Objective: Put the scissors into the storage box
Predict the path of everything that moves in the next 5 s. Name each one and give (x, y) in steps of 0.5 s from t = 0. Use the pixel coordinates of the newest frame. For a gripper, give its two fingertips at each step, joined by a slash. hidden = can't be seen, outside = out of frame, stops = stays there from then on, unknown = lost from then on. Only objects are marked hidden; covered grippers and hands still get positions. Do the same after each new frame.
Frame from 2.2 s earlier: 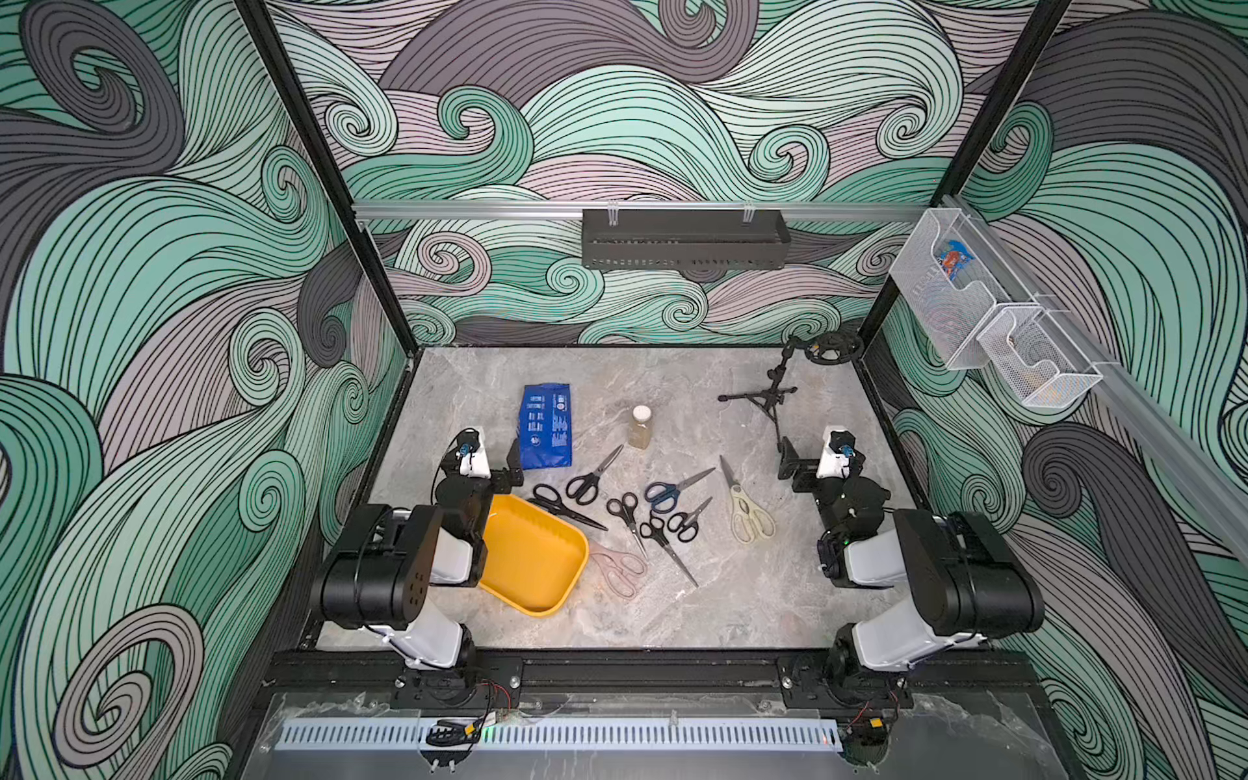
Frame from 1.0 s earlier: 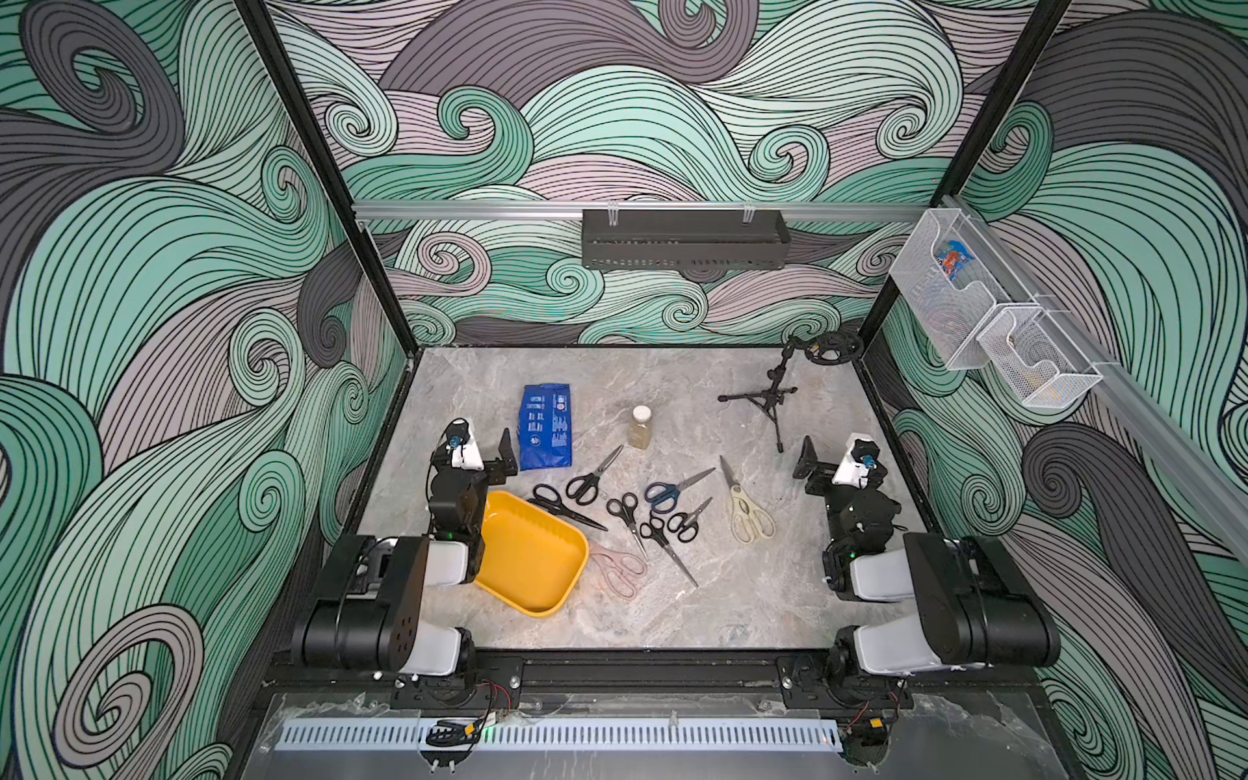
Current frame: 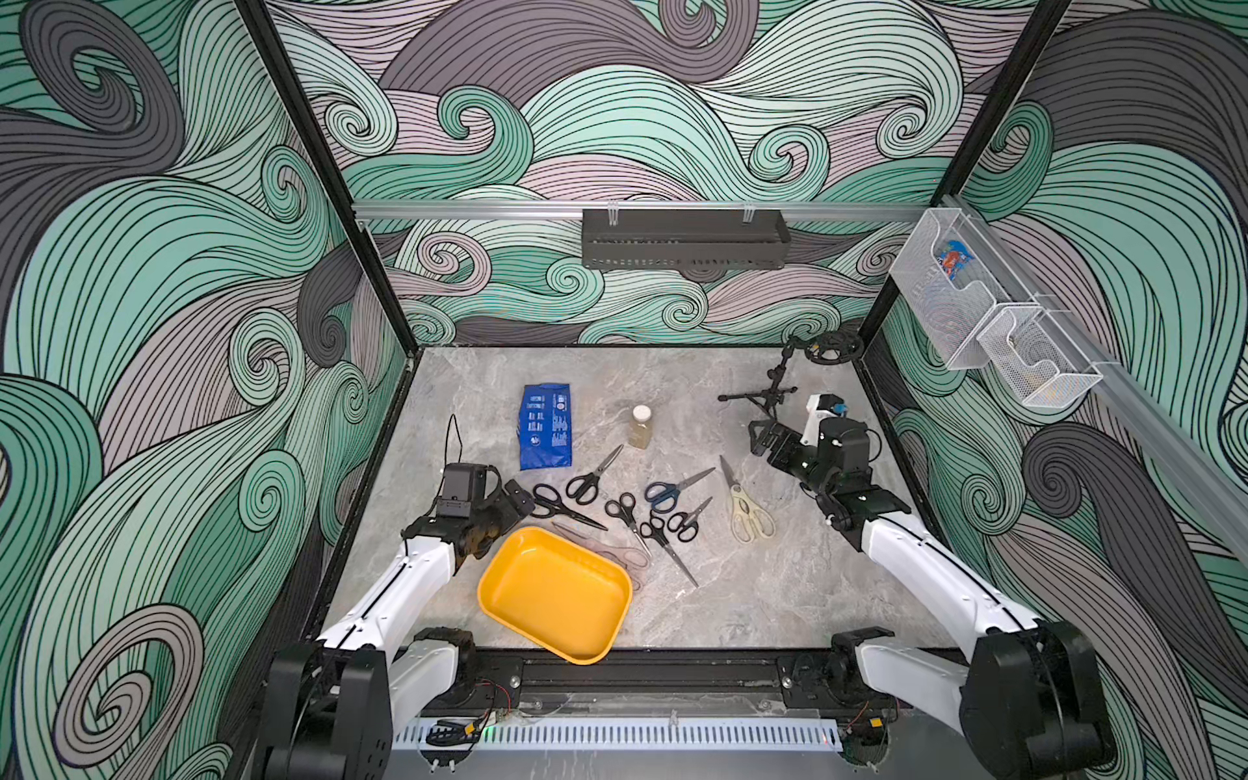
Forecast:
yellow storage box: (556, 593) (556, 593) (556, 593) (556, 593) (547, 589) (527, 581) (521, 537) stops
left gripper: (511, 482)/(534, 503) (505, 454)/(527, 476) (485, 434)/(508, 456) (458, 430)/(483, 450) (452, 429)/(478, 447) (446, 427)/(473, 443) (443, 425)/(470, 441) (443, 425)/(470, 441) (452, 422)/(478, 437) (476, 413)/(500, 430) (487, 412)/(510, 430)
right gripper: (751, 427)/(770, 437) (680, 487)/(700, 503) (616, 534)/(640, 552) (577, 552)/(608, 570) (558, 549)/(587, 568) (533, 534)/(558, 555) (535, 501)/(552, 522) (535, 492)/(549, 513) (566, 470)/(581, 494) (609, 495)/(629, 519) (621, 537)/(644, 562)

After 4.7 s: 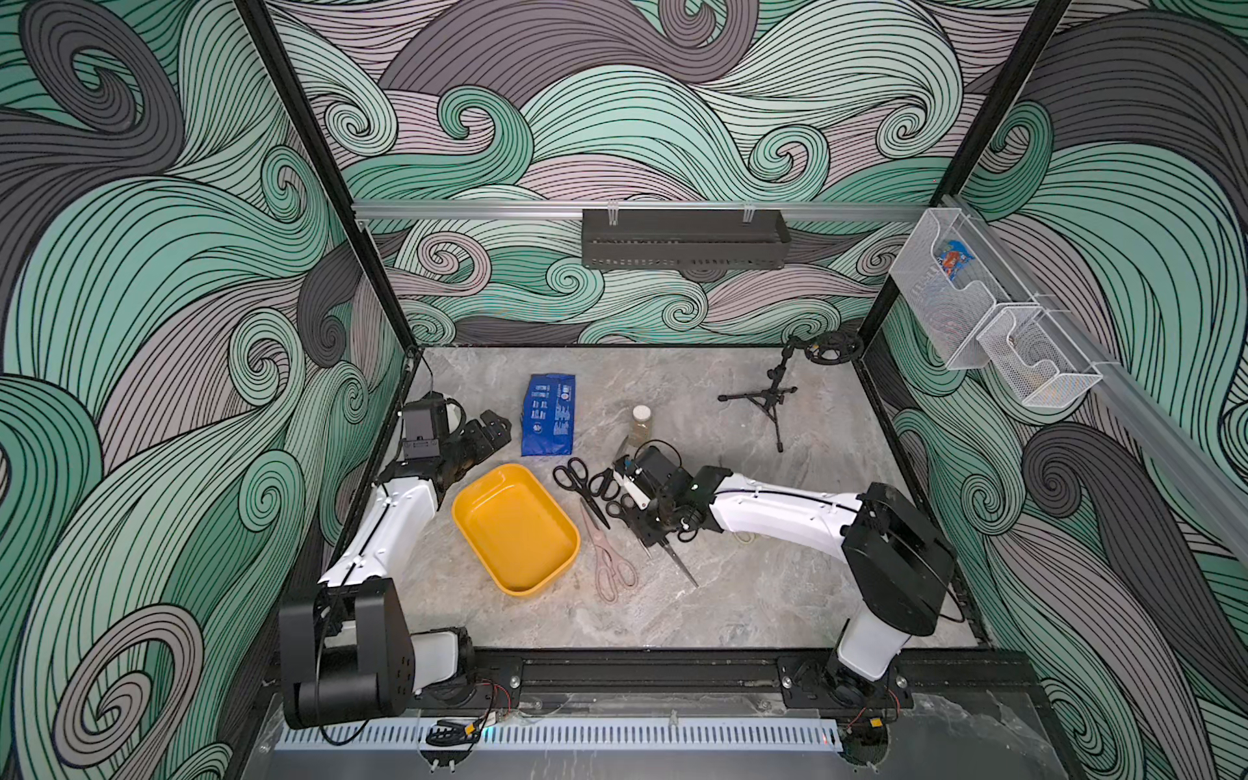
pink scissors: (606, 558) (606, 558) (606, 558) (589, 547) (560, 529) (530, 511) (520, 535) stops
left gripper: (487, 409)/(511, 427) (486, 414)/(510, 431) (486, 415)/(508, 433) (473, 422)/(497, 439) (452, 434)/(479, 448) (431, 446)/(462, 458) (419, 442)/(450, 457) (420, 438)/(452, 452) (438, 415)/(466, 429) (475, 404)/(501, 419) (490, 415)/(514, 432)
right gripper: (624, 521)/(647, 544) (620, 549)/(642, 573) (615, 563)/(637, 589) (598, 557)/(622, 581) (576, 542)/(598, 564) (553, 527)/(574, 547) (537, 546)/(560, 564) (526, 549)/(553, 568) (537, 503)/(561, 527) (581, 477)/(602, 501) (573, 469)/(594, 491)

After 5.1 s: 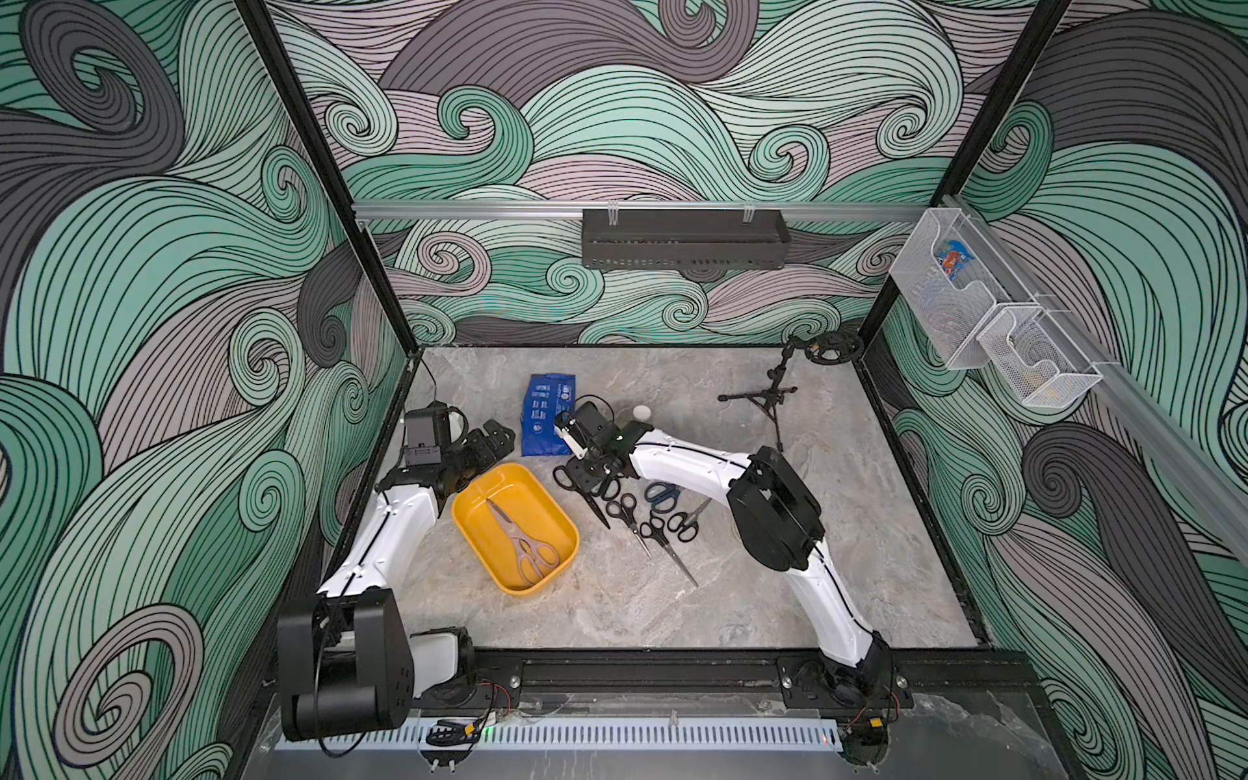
large all-black scissors: (579, 489) (579, 489) (579, 489) (584, 489) (585, 475) (566, 450) (521, 493) (516, 516) (512, 522) (512, 520) (523, 519)
left gripper: (491, 419)/(515, 437) (491, 419)/(515, 437) (491, 421)/(513, 439) (491, 420)/(513, 437) (488, 418)/(510, 436) (466, 420)/(491, 440) (428, 434)/(457, 455) (425, 440)/(456, 460) (434, 458)/(463, 479) (443, 460)/(473, 479) (454, 443)/(483, 460)
right gripper: (565, 468)/(587, 489) (565, 468)/(587, 489) (565, 470)/(587, 489) (569, 473)/(584, 488) (572, 460)/(584, 475) (562, 434)/(573, 450) (522, 470)/(534, 486) (514, 489)/(526, 506) (510, 484)/(523, 509) (567, 448)/(582, 474) (601, 443)/(615, 468)

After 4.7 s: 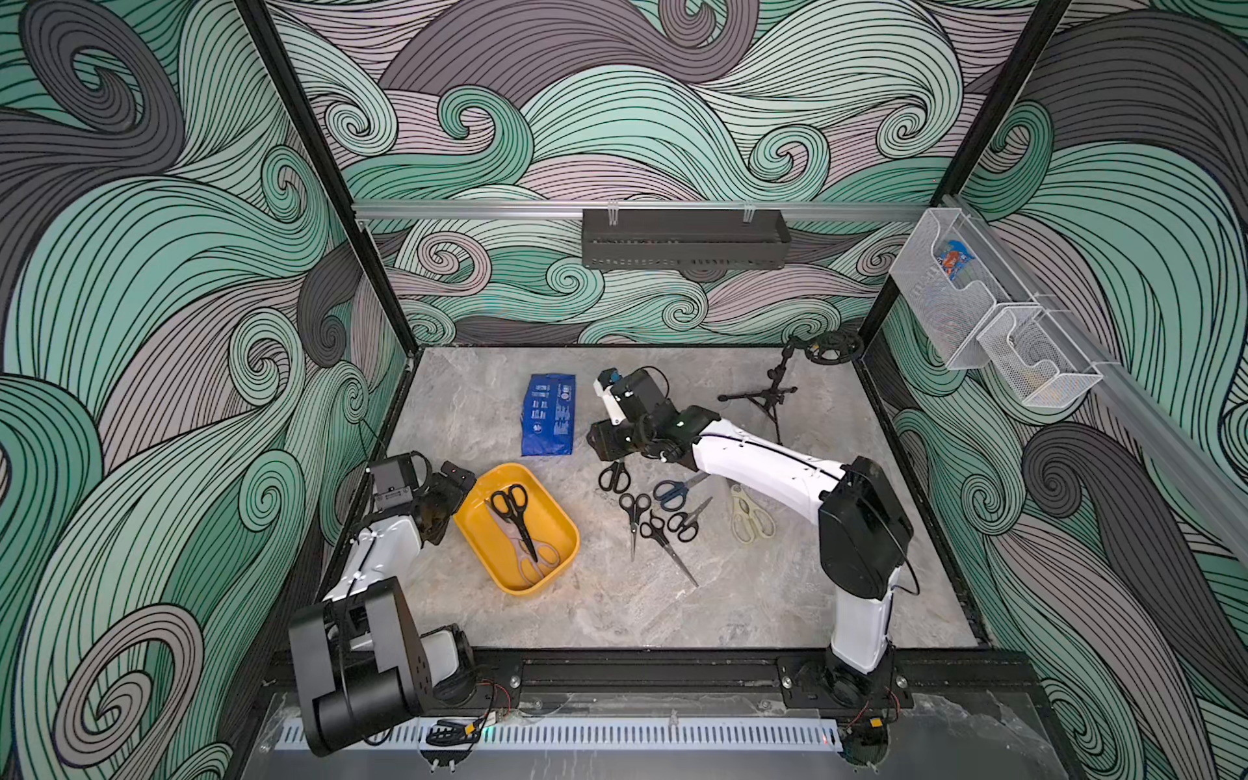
yellow storage box: (517, 528) (528, 528) (539, 528) stops
large all-black scissors: (513, 519) (527, 519) (542, 519) stops
black-handled scissors with wide steel blades: (616, 466) (616, 466) (616, 466) (616, 466) (616, 466) (615, 467) (612, 465) (605, 452) (593, 440) (578, 488) (560, 534)
left gripper: (447, 460)/(476, 478) (458, 434)/(486, 451) (469, 409)/(496, 424) (476, 420)/(500, 439) (480, 433)/(503, 452) (480, 434)/(503, 454) (474, 435)/(498, 455) (463, 436)/(489, 457) (458, 446)/(484, 465) stops
right gripper: (589, 435)/(605, 460) (607, 447)/(620, 471) (625, 459)/(635, 483) (619, 467)/(630, 491) (611, 470)/(621, 493) (610, 475)/(619, 493) (608, 474)/(616, 490) (601, 463)/(611, 479) (593, 456)/(605, 473) (585, 505)/(599, 521) (571, 548)/(587, 563)

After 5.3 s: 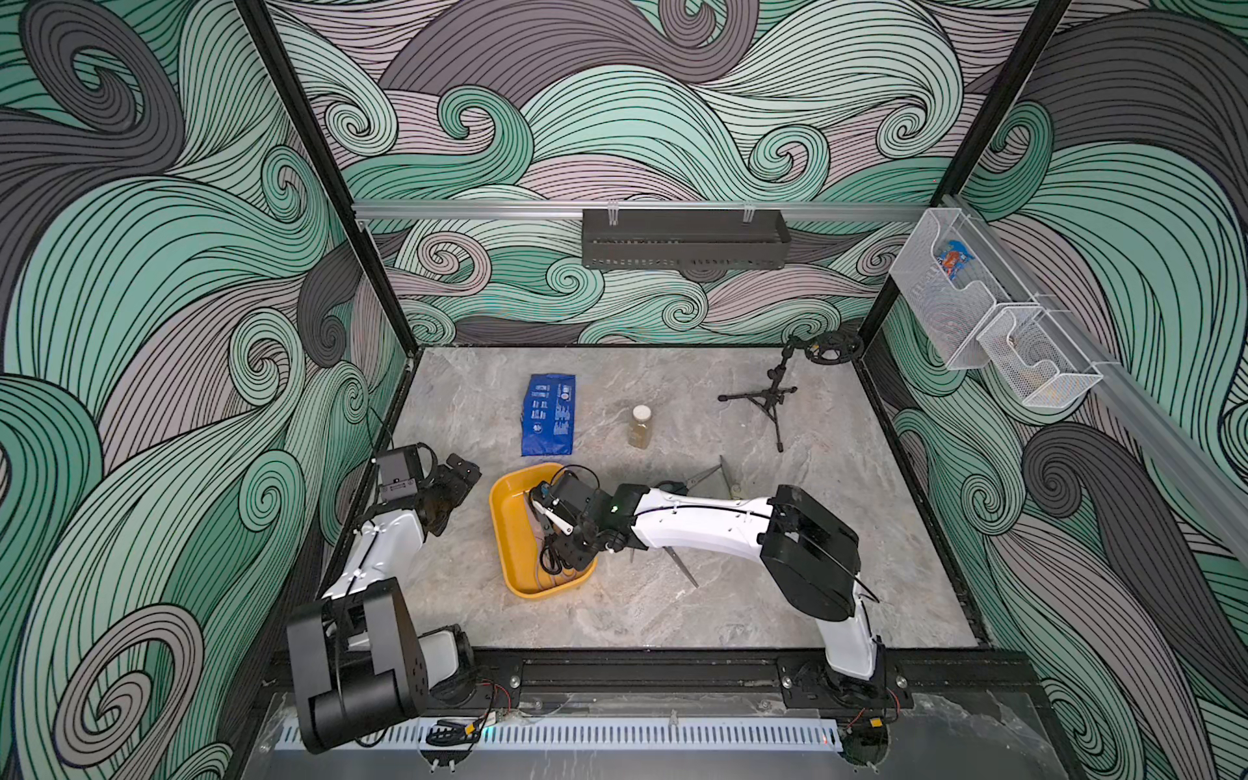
small black-handled scissors: (636, 521) (636, 521) (636, 521) (636, 521) (636, 521) (636, 521) (635, 520) (634, 519) (629, 515) (619, 498) (605, 472)
left gripper: (452, 452)/(480, 470) (454, 452)/(482, 470) (474, 432)/(502, 446) (507, 422)/(529, 443) (518, 432)/(539, 455) (519, 434)/(540, 457) (518, 435)/(540, 458) (517, 433)/(539, 457) (517, 433)/(538, 456) (513, 431)/(534, 455) (499, 430)/(521, 453)
right gripper: (562, 554)/(577, 569) (544, 540)/(567, 560) (575, 474)/(593, 499) (634, 474)/(646, 499) (639, 485)/(651, 508) (639, 488)/(651, 512) (636, 490)/(650, 515) (630, 494)/(643, 515) (624, 493)/(635, 511) (620, 476)/(629, 494) (610, 450)/(620, 468)

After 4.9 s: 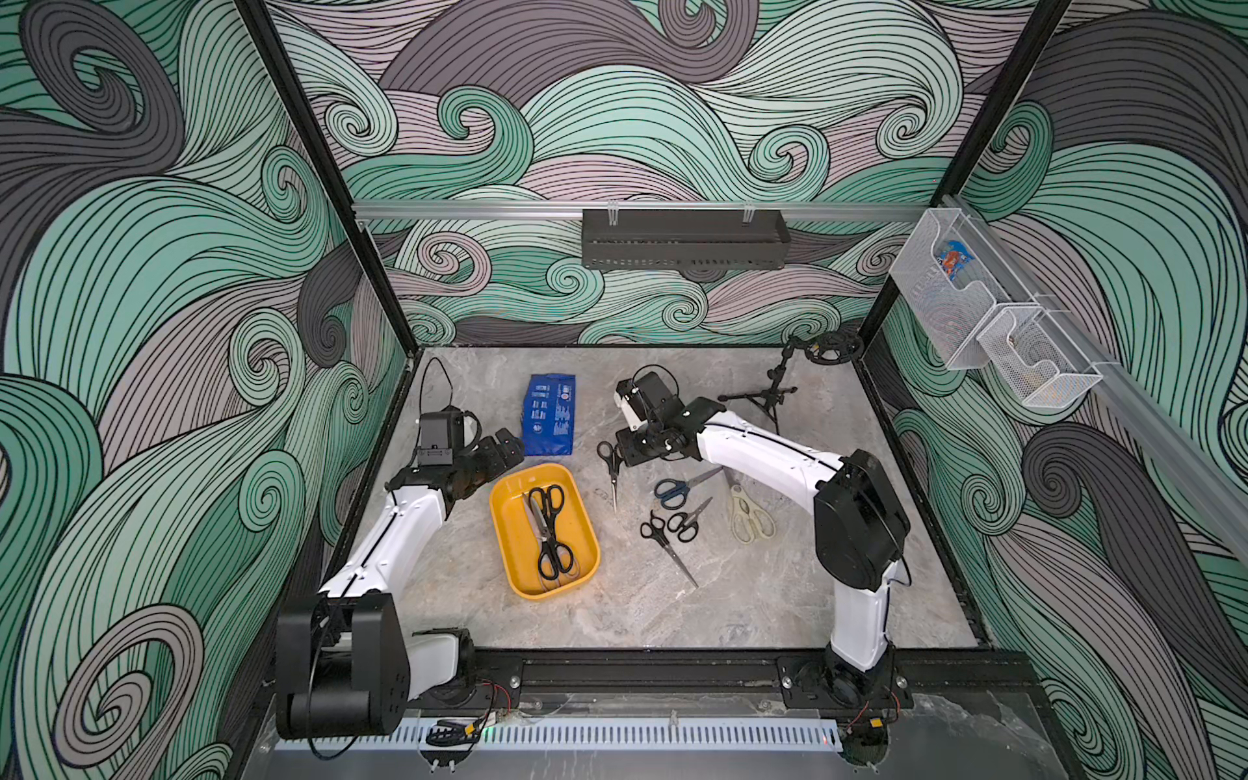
small black-handled scissors: (612, 468) (560, 496) (545, 515) (554, 518) stops
left gripper: (503, 427)/(525, 450) (474, 446)/(498, 467) (463, 452)/(489, 471) (461, 451)/(488, 469) (475, 435)/(502, 451) (507, 421)/(528, 441) (526, 434)/(546, 455) stops
right gripper: (618, 447)/(628, 464) (561, 476)/(572, 493) (542, 499)/(554, 516) (536, 500)/(552, 521) (564, 479)/(583, 504) (614, 486)/(632, 511) (632, 510)/(650, 535) (631, 521)/(649, 548) (624, 519)/(638, 547) (622, 521)/(636, 548) (614, 523)/(628, 548)

